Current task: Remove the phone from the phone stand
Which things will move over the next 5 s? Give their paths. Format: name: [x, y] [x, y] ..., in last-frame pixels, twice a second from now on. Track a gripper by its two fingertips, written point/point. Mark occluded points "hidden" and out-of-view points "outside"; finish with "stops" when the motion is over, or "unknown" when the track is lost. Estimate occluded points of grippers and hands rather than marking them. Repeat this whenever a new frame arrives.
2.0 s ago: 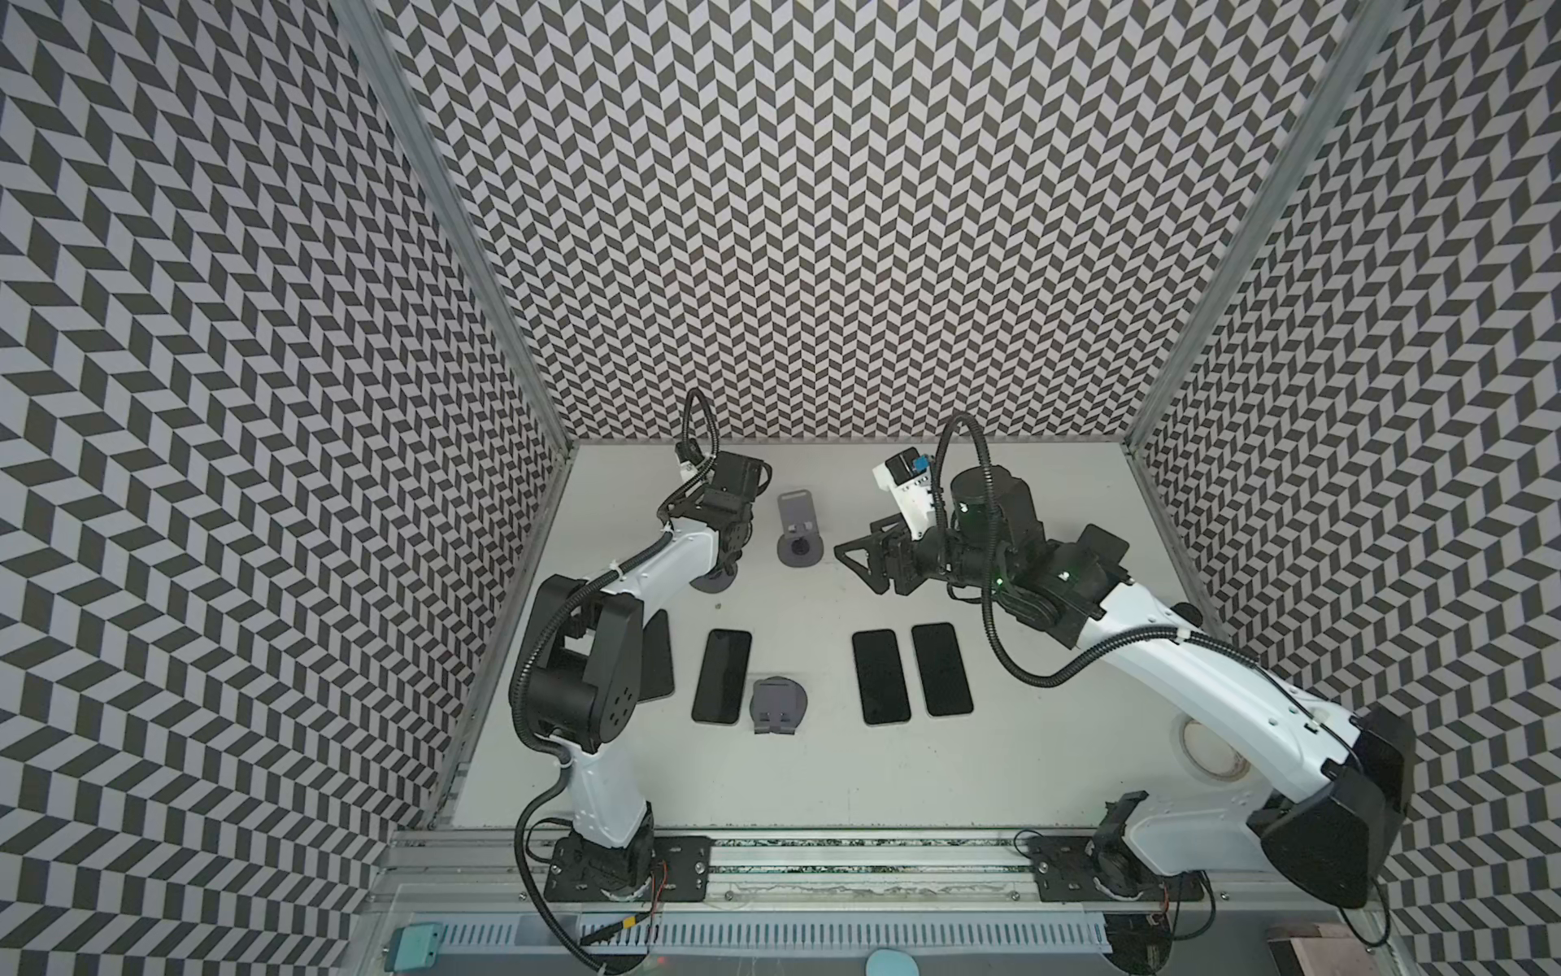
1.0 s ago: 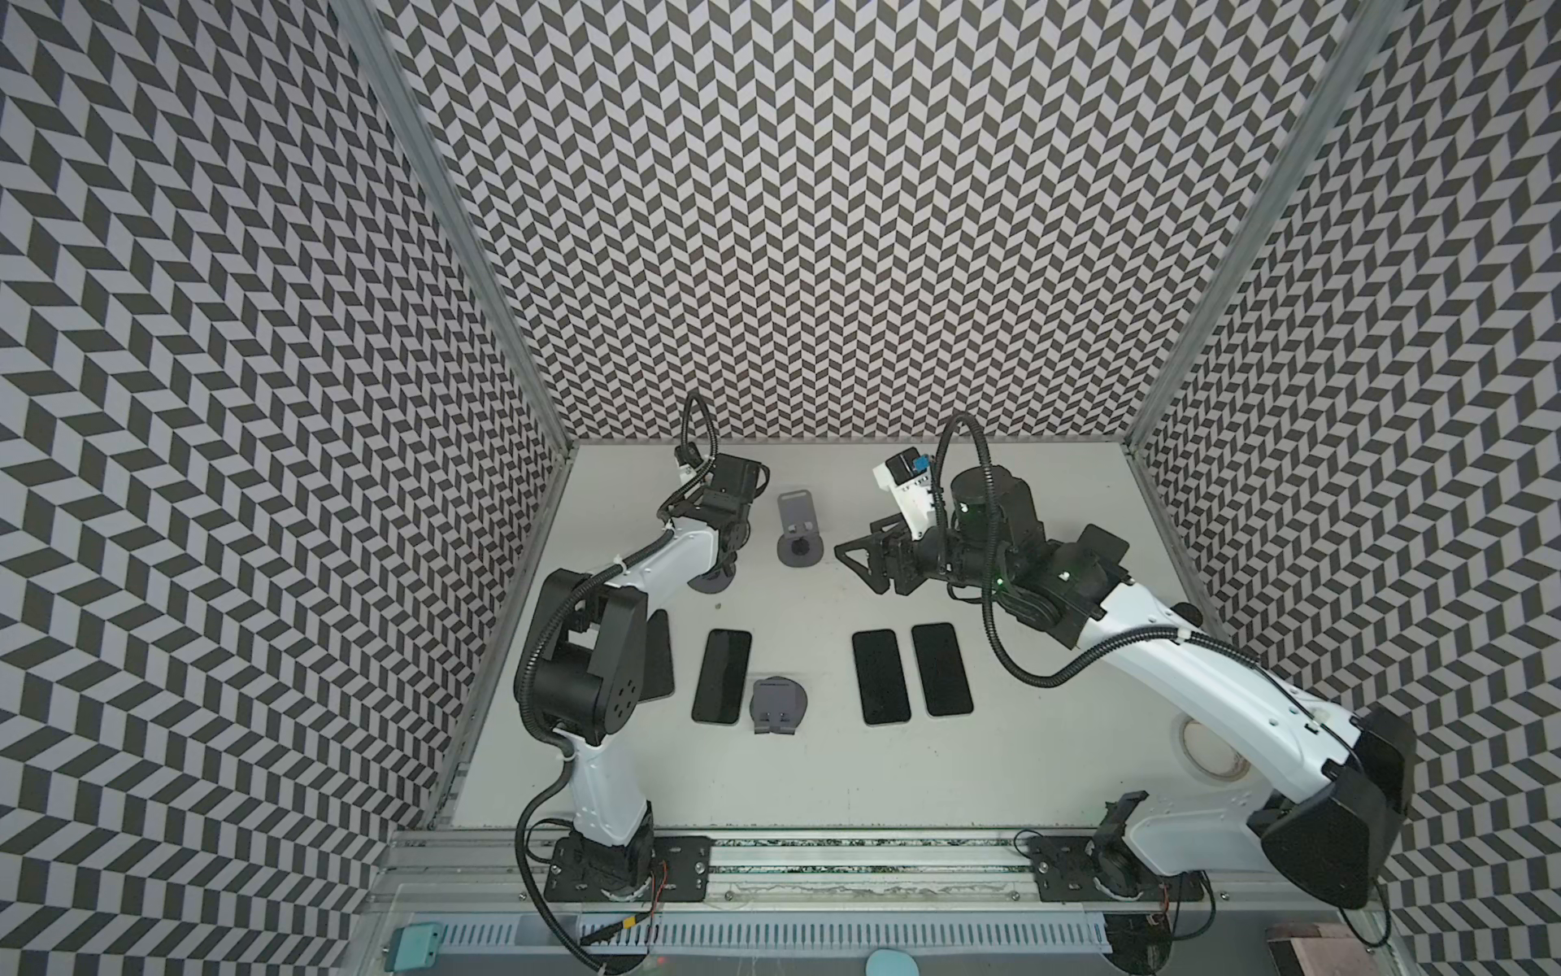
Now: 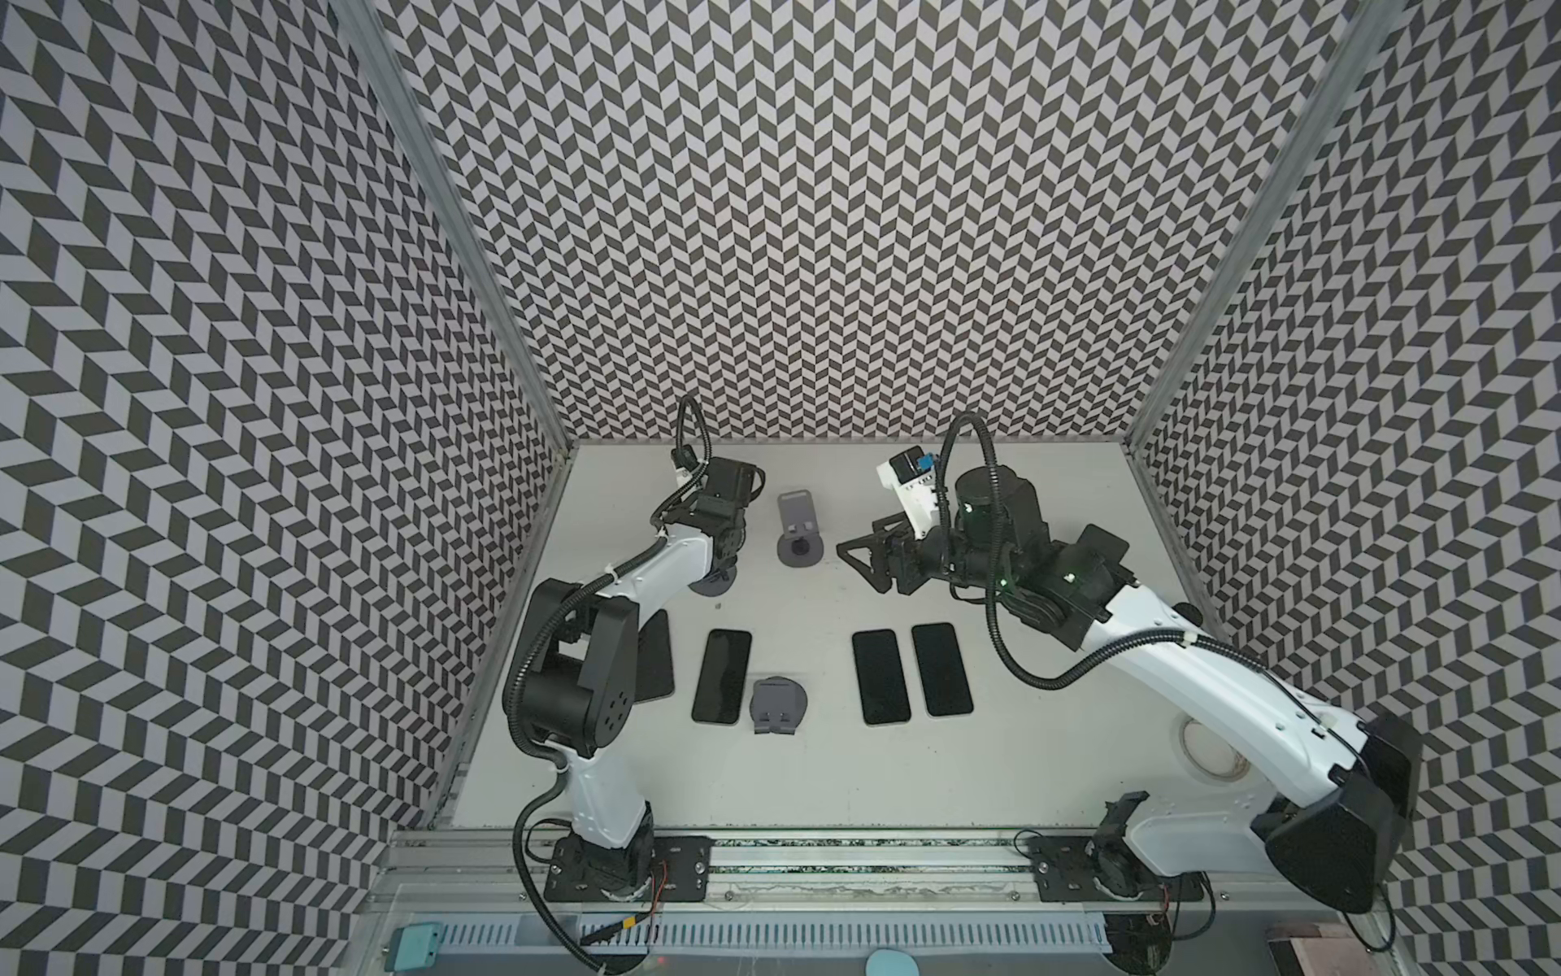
black smartphone: hidden hidden hidden hidden hidden [742, 518] [770, 528] [791, 540] [798, 549] [801, 557] [803, 573]
left gripper: [693, 537]/[734, 529] [690, 527]/[734, 522] [688, 520]/[732, 515] [688, 508]/[734, 508] [700, 511]/[746, 511] [718, 514]/[764, 515] [746, 524]/[793, 527] [766, 538]/[814, 540] [773, 547]/[820, 547] [777, 554]/[823, 555] [780, 568]/[827, 571]
right gripper: [837, 549]/[873, 522] [837, 549]/[873, 522] [839, 547]/[876, 520] [844, 544]/[878, 517] [850, 547]/[884, 522] [857, 552]/[890, 529] [866, 562]/[898, 539] [876, 572]/[908, 549] stops

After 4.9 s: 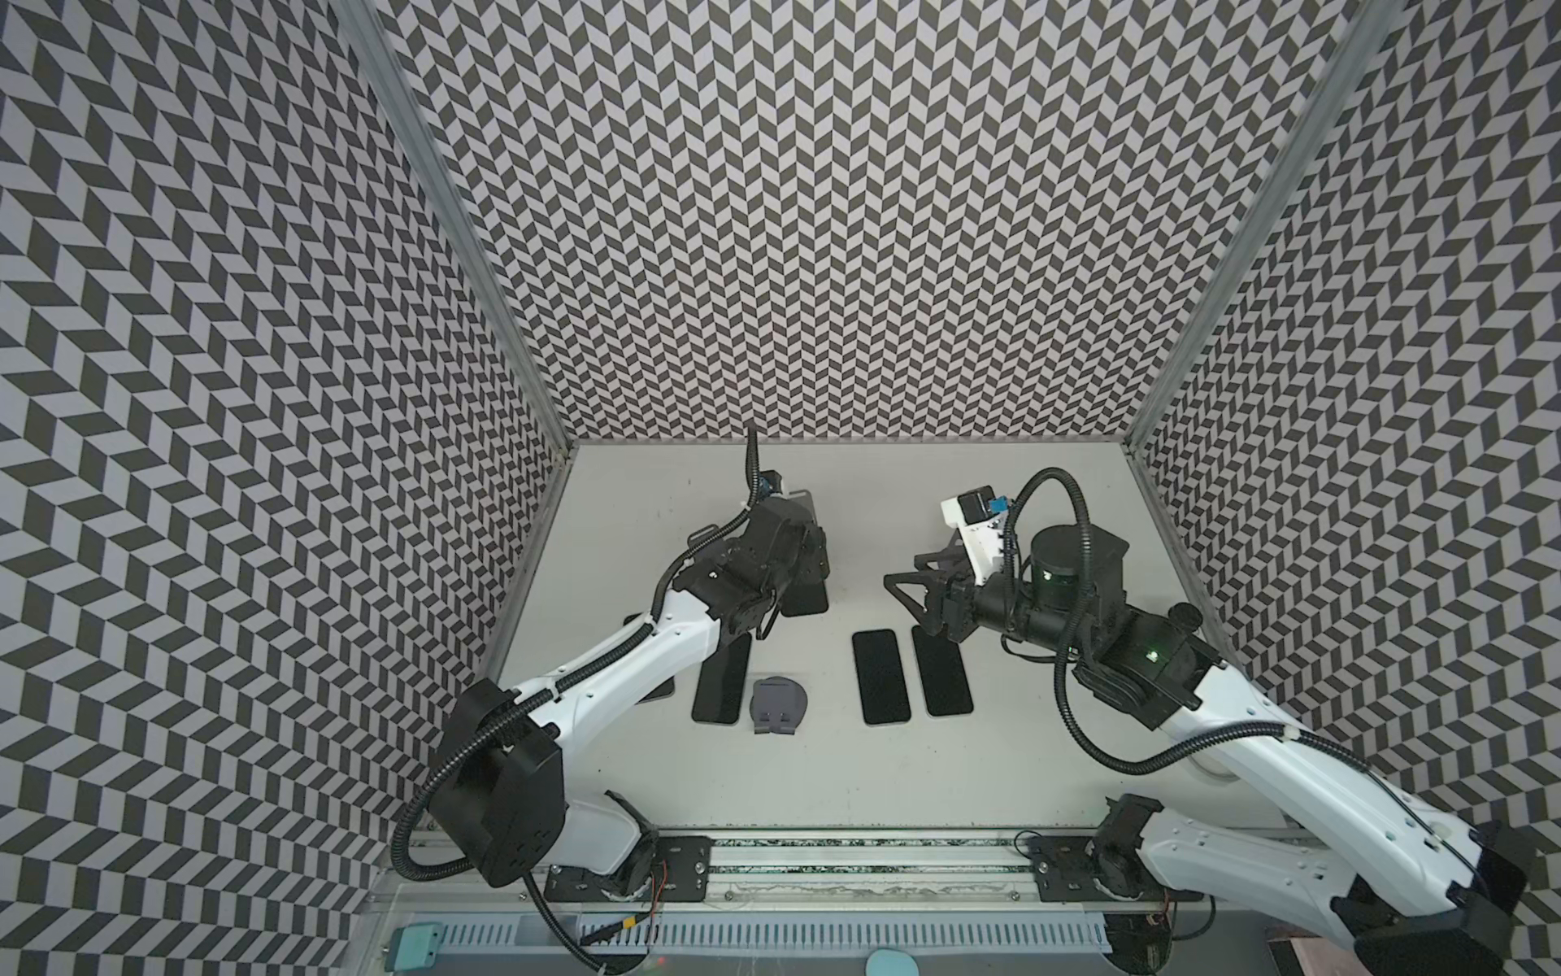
black smartphone: [803, 571] [803, 581] [803, 589] [804, 599] [808, 611] [810, 618] [811, 621] [816, 624] stops
left gripper: [780, 566]/[827, 569] [780, 576]/[827, 579] [780, 584]/[827, 586] [782, 594]/[828, 597] [786, 606]/[832, 609] [788, 613]/[836, 615] [789, 616]/[837, 619] [792, 619]/[841, 622] stops

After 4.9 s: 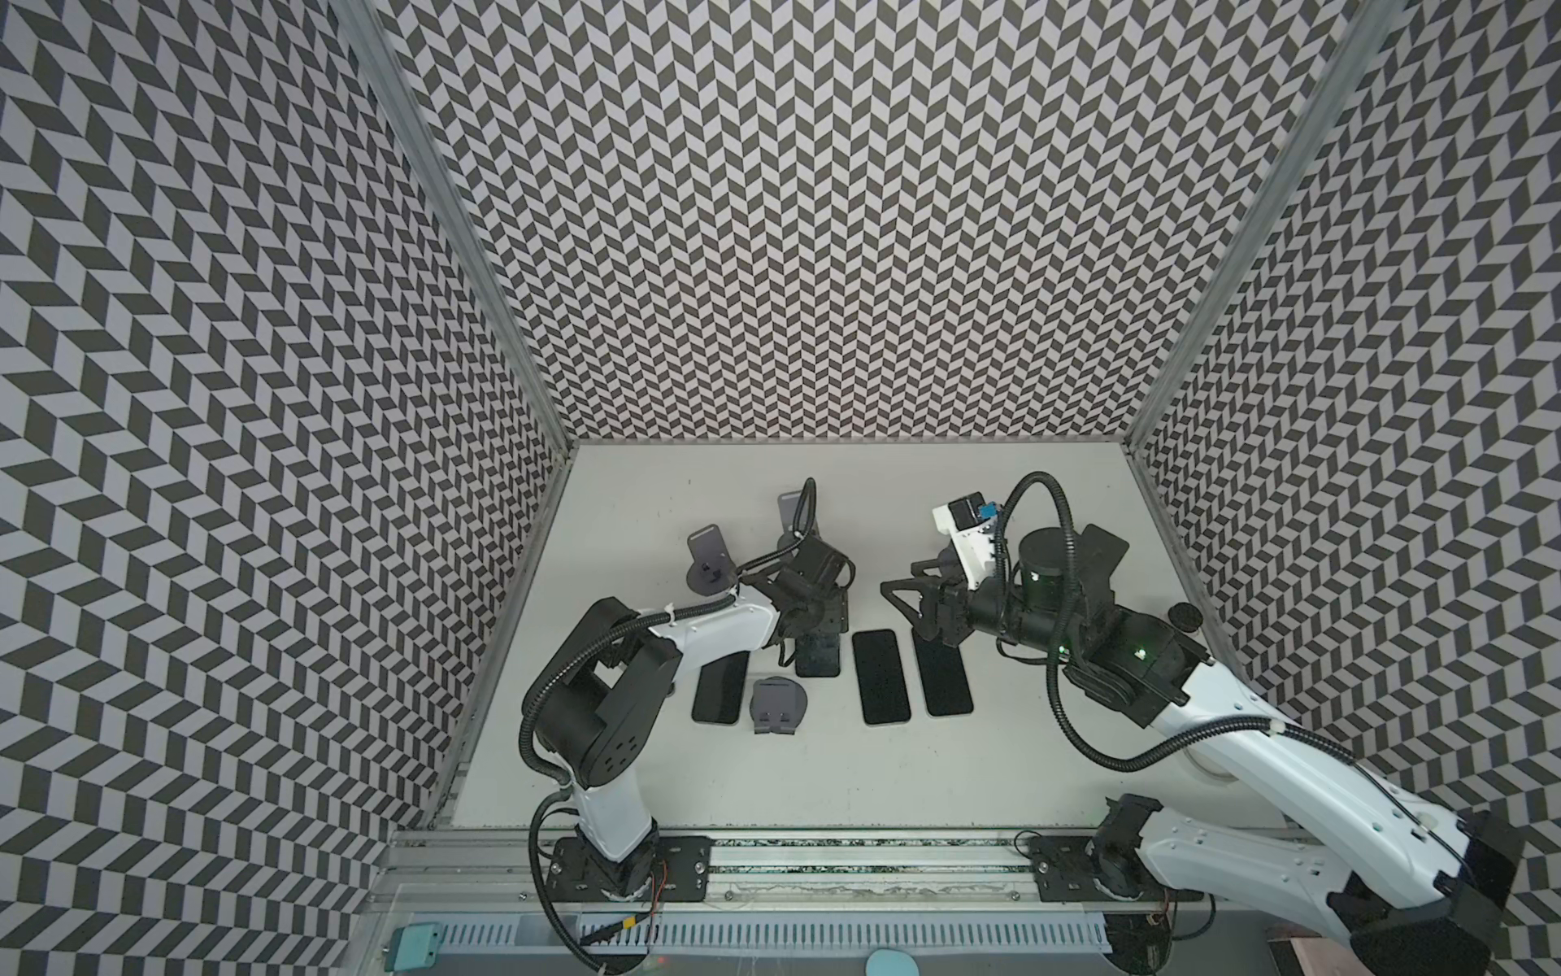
left gripper: [798, 630]/[844, 632] [798, 631]/[846, 634] [798, 632]/[846, 635] [798, 633]/[846, 636] [798, 634]/[846, 637] [798, 634]/[848, 637] [795, 633]/[852, 635] [792, 628]/[854, 630] [782, 608]/[840, 606] [724, 589]/[775, 583] [627, 596]/[679, 590]
right gripper: [881, 583]/[912, 564] [877, 601]/[910, 581] [876, 608]/[910, 588] [876, 608]/[910, 588] [876, 608]/[910, 588] [876, 608]/[910, 588] [877, 606]/[911, 587] [878, 604]/[912, 585] [882, 602]/[917, 582] [898, 602]/[938, 589] [957, 590]/[999, 590]

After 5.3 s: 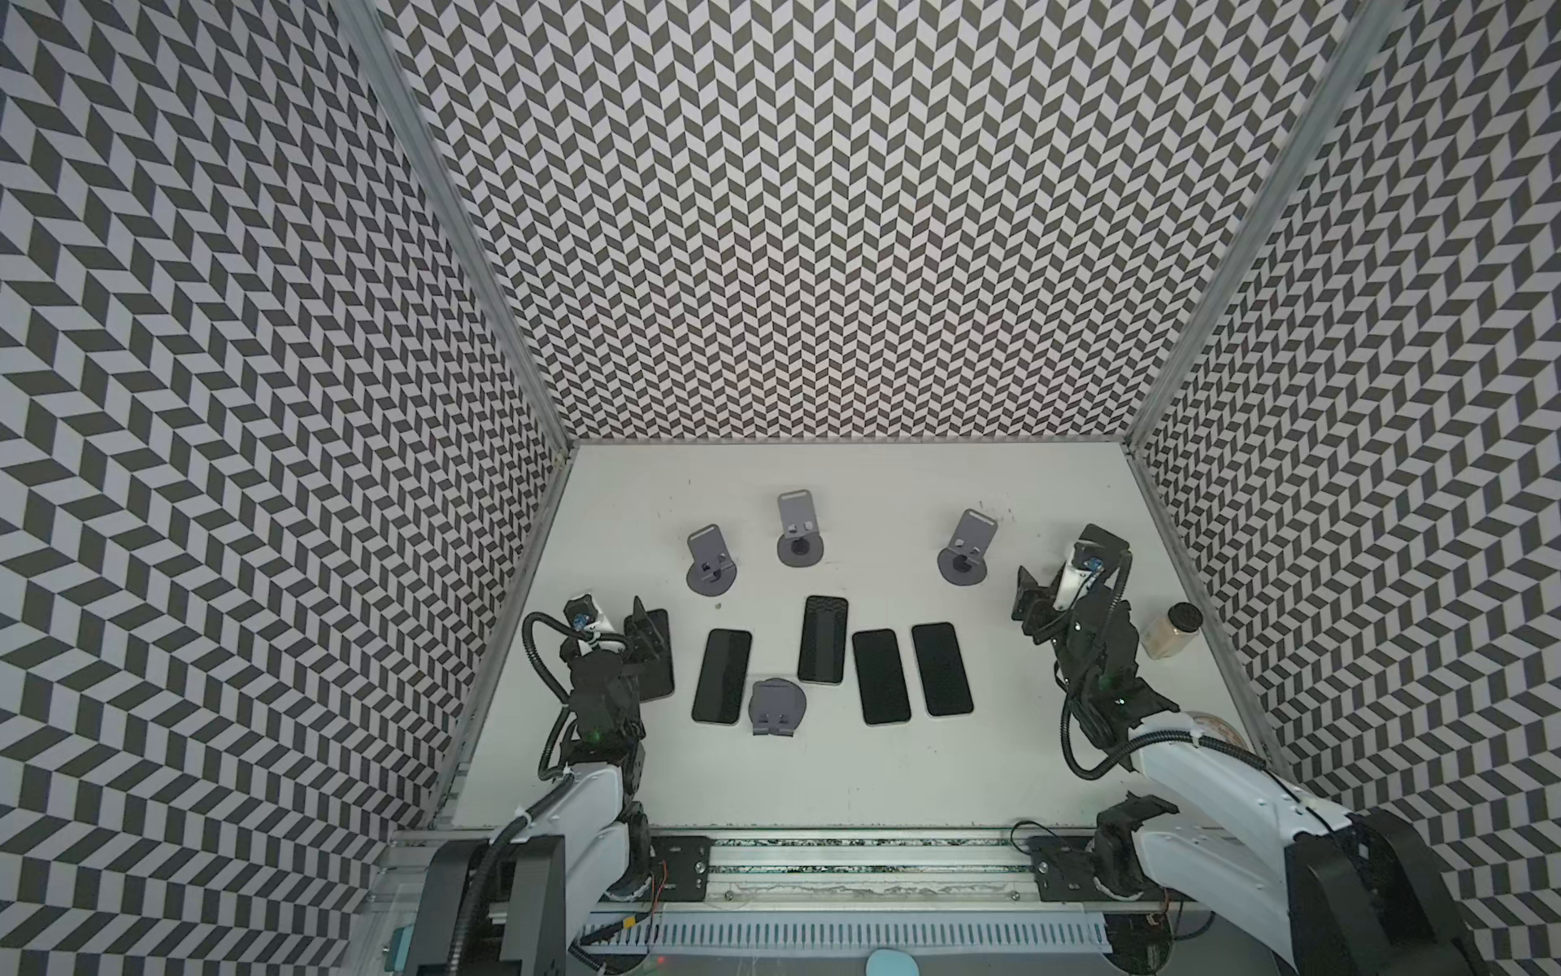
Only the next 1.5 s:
left gripper: [588, 600]/[637, 595] [603, 575]/[650, 569] [618, 559]/[664, 556] [627, 549]/[673, 547]

